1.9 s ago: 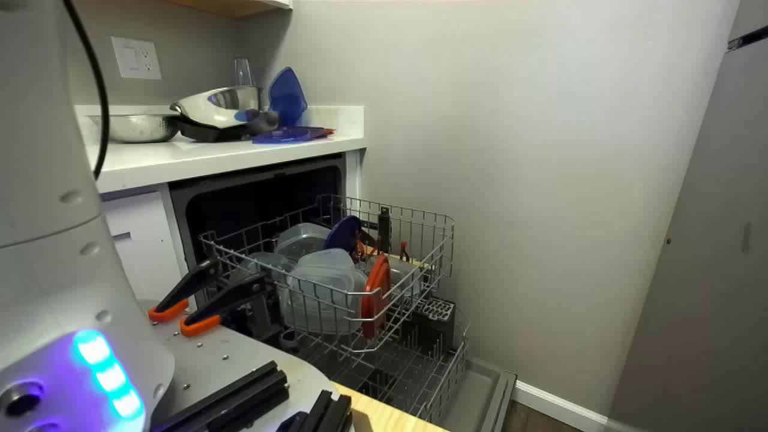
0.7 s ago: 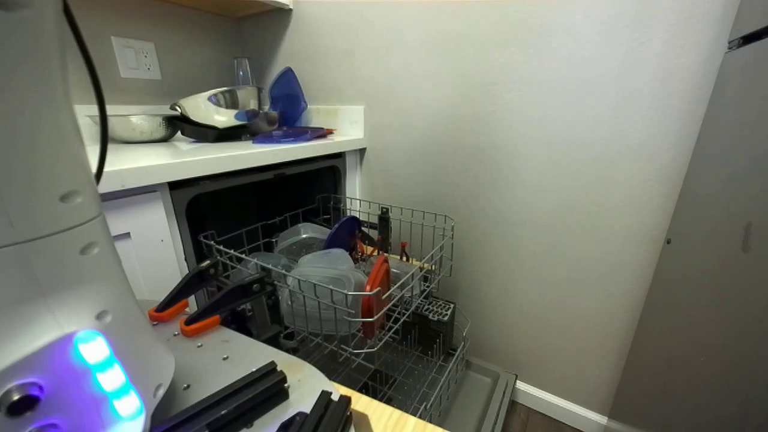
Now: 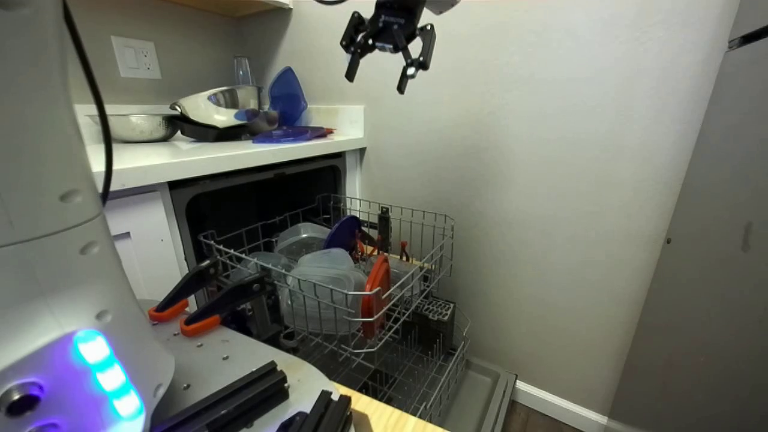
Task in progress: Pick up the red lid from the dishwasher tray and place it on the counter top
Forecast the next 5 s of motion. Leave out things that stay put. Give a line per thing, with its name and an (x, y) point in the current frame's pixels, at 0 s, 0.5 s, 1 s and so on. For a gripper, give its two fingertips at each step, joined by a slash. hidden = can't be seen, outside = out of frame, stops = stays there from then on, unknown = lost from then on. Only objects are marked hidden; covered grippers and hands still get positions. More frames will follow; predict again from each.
red plastic lid: (376, 295) (376, 295) (376, 295) (376, 295) (376, 295) (376, 295) (376, 295) (376, 295) (375, 295) (375, 294) (372, 280)
gripper: (398, 93)/(352, 83) (404, 149)/(362, 140) (423, 187)/(384, 181) (412, 222)/(376, 213) (415, 227)/(379, 216) (415, 227)/(379, 216) (408, 243)/(373, 233) (400, 268)/(366, 259) (405, 279)/(373, 271) (399, 279)/(383, 275) (386, 266)/(382, 265)

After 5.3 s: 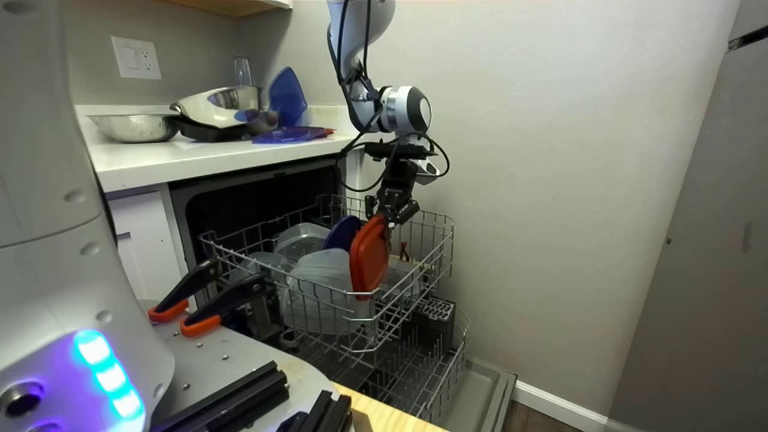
red plastic lid: (368, 257) (362, 228) (357, 196) (360, 205) (365, 221) (359, 211) (354, 181) (334, 154) (308, 137) (302, 128) (309, 122)
gripper: (385, 240)/(380, 239) (377, 210)/(373, 209) (370, 178)/(366, 177) (380, 183)/(375, 182) (378, 209)/(374, 207) (374, 202)/(371, 199) (368, 174)/(365, 171) (346, 145)/(342, 142) (316, 129)/(313, 127) (310, 120)/(307, 118) (321, 114)/(318, 112)

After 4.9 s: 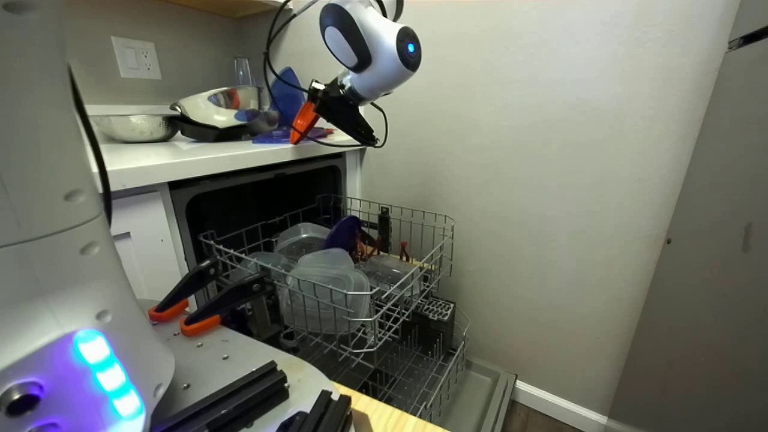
red plastic lid: (305, 121) (321, 124) (321, 130) (312, 127) (303, 124) (297, 124) (291, 125) (290, 127) (289, 129) (287, 134) (286, 136)
gripper: (317, 114)/(314, 112) (334, 126)/(331, 123) (333, 140)/(331, 137) (329, 136)/(328, 133) (316, 131)/(315, 129) (312, 133)/(311, 130) (303, 135)/(301, 132) (301, 136)/(299, 133) (305, 139)/(302, 135) (314, 140)/(303, 128) (320, 141)/(300, 126)

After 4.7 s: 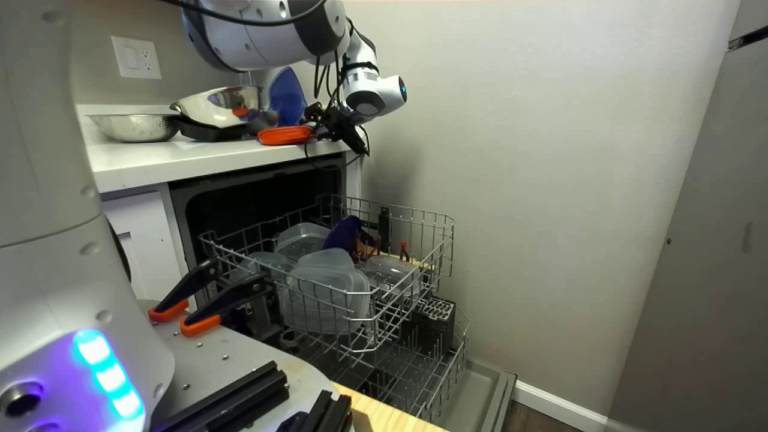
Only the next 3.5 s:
gripper: (317, 140)/(300, 125) (321, 141)/(300, 128) (325, 143)/(302, 131) (327, 142)/(302, 132) (329, 139)/(302, 130) (328, 133)/(300, 125) (328, 127)/(298, 122) (309, 124)/(275, 119)

